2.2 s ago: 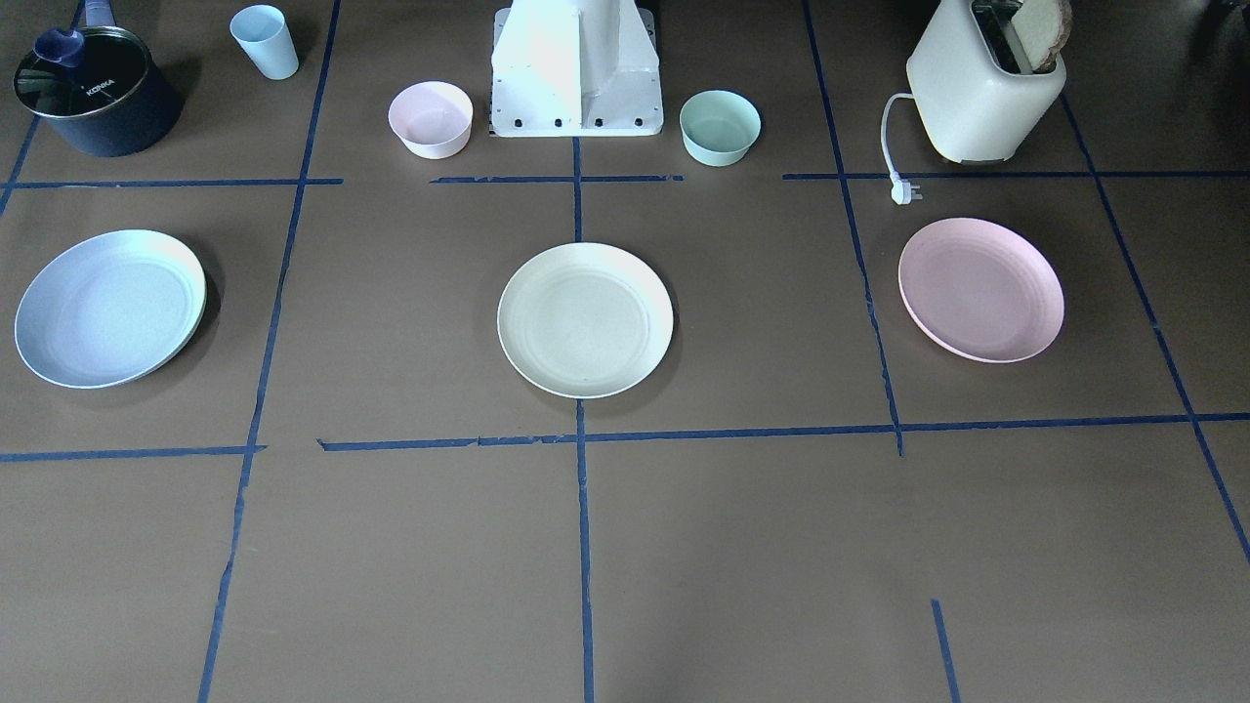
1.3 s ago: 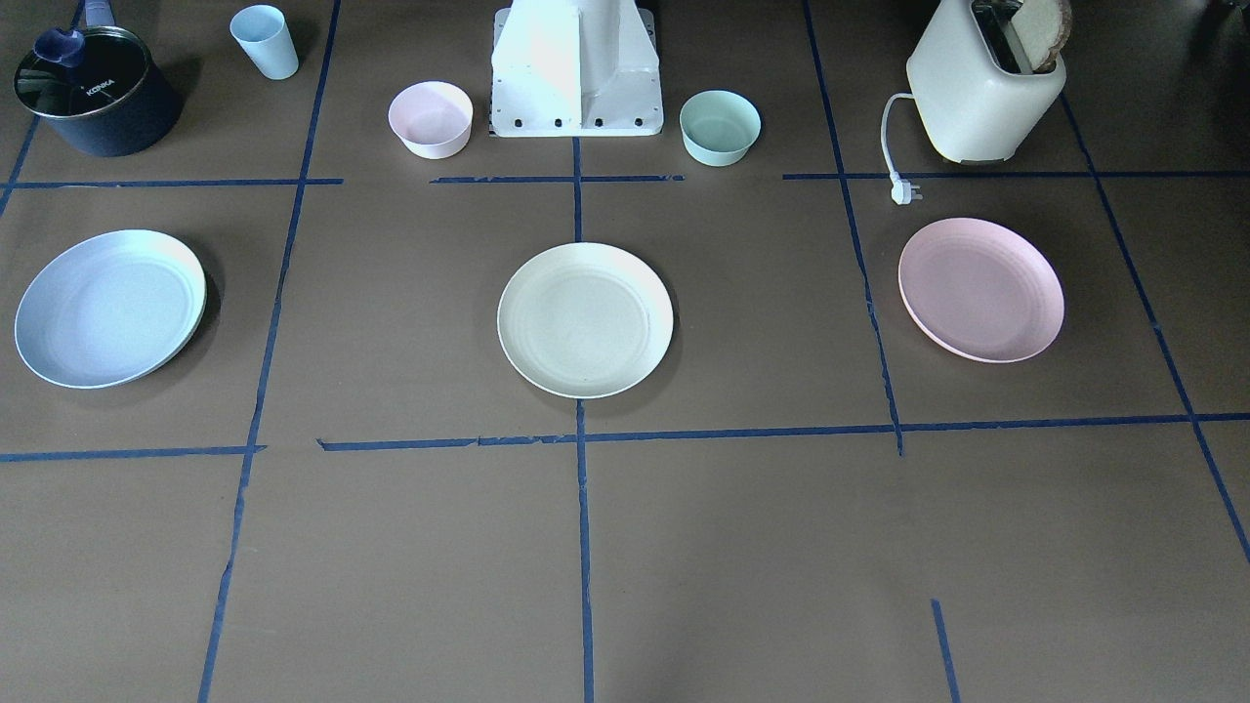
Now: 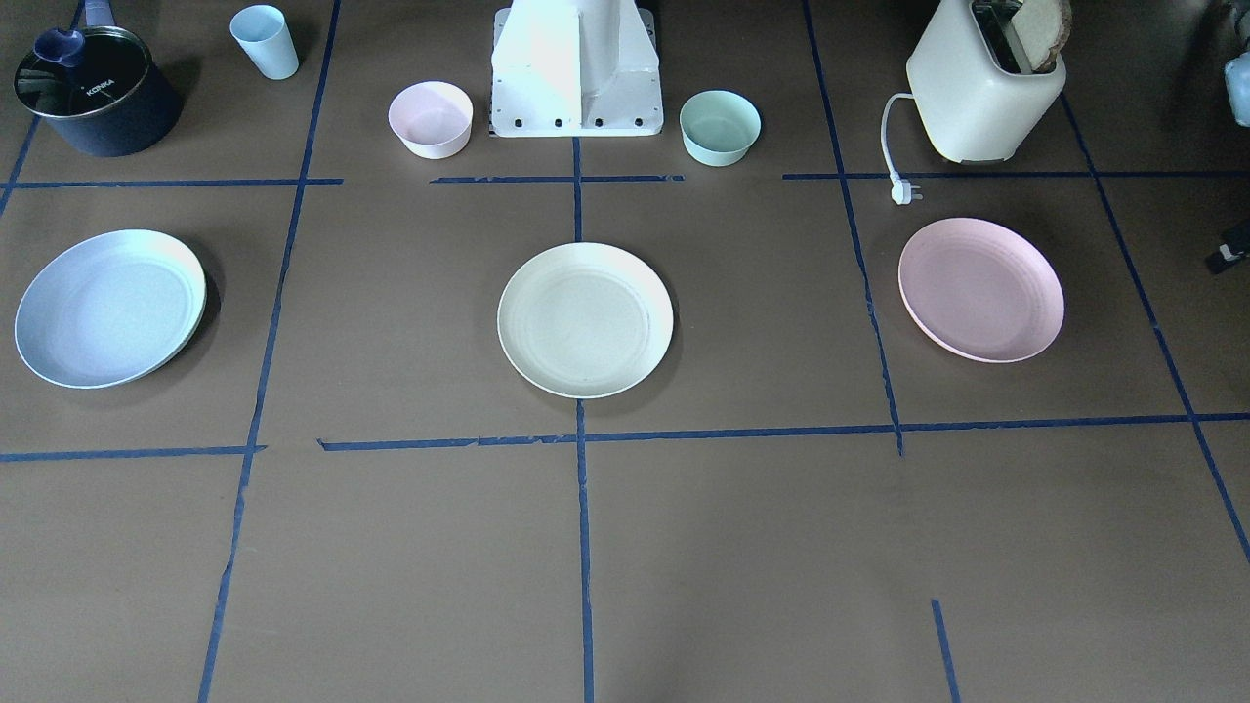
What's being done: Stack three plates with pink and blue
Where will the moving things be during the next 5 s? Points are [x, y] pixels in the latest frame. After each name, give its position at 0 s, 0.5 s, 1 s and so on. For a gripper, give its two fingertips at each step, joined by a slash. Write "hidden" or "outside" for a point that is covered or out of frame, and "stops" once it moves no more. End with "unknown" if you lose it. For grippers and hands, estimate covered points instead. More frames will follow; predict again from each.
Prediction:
pink plate: [980, 289] [980, 289] [980, 289] [981, 290] [985, 294] [988, 298] [927, 314] [773, 347] [662, 334] [594, 315] [585, 316]
robot's left gripper: outside/[1215, 269] [1166, 280]/[1113, 282] [1103, 289]/[1052, 294] [1075, 290]/[1028, 293] [1052, 290]/[1041, 291] [1060, 274]/[1058, 274] [1038, 297]/[1035, 297] [874, 322]/[872, 323] [705, 297]/[703, 298] [669, 276]/[666, 277] [664, 266]/[652, 269]

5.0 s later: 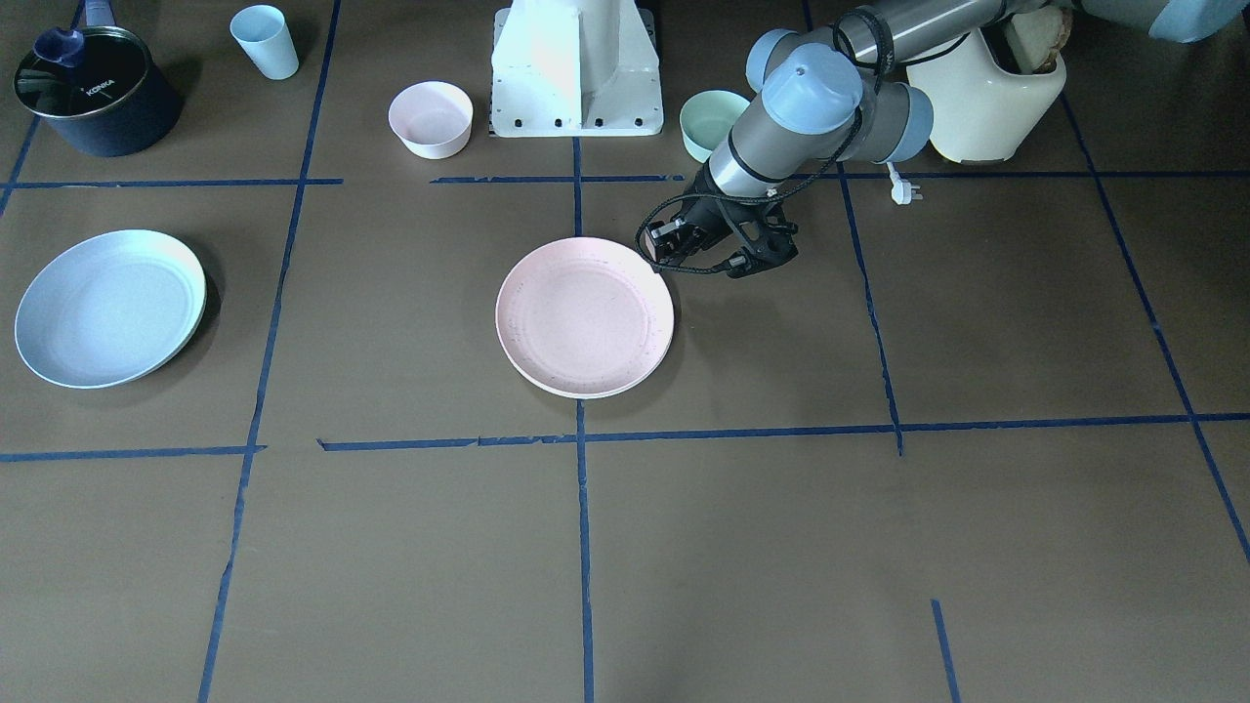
light blue plate: [109, 309] [109, 309] [109, 309] [109, 309] [109, 309] [108, 309] [104, 309] [100, 308] [272, 304] [450, 291] [518, 284]
robot's left gripper: [665, 266]/[651, 269] [709, 255]/[660, 269] [791, 217]/[729, 230] [911, 197]/[843, 206] [976, 193]/[905, 201] [990, 194]/[918, 202] [1012, 203]/[939, 211] [1153, 246]/[1072, 248] outside/[1215, 256] outside/[1243, 252] outside/[1243, 252]
robot's right gripper: outside outside outside [16, 307]/outside [58, 307]/outside [42, 311]/[28, 311] [22, 305]/[18, 305] [16, 302]/[14, 302] [168, 305]/[166, 306] [370, 291]/[367, 292] [486, 278]/[483, 278]

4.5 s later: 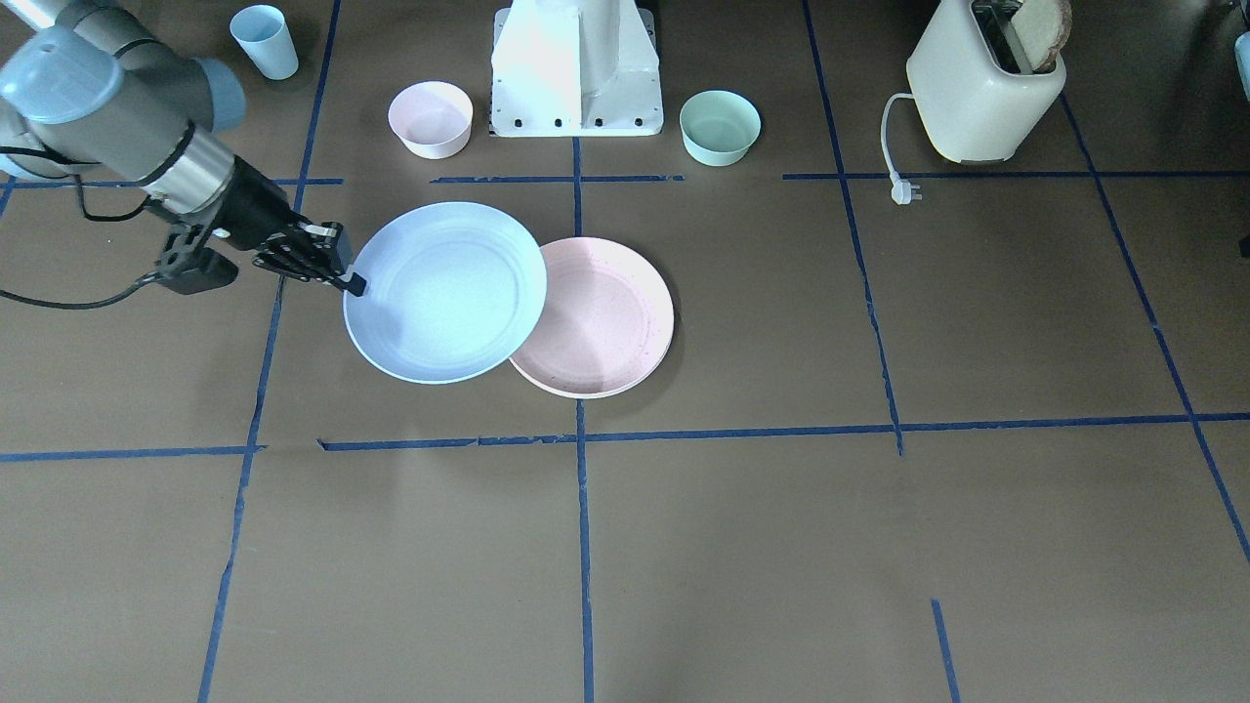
light blue plate: [445, 291] [514, 284] [580, 279] [582, 303] [583, 307] stops
robot's left gripper: outside/[1243, 252] outside/[1243, 252] outside/[1243, 253] outside/[1244, 253] outside/[1248, 252] outside outside stops
robot's right gripper: [362, 292]/[359, 292] [482, 279]/[479, 279] [499, 275]/[496, 275] [509, 274]/[486, 276] [481, 288]/[419, 293] [312, 291]/[236, 300] [53, 272]/outside outside outside outside outside

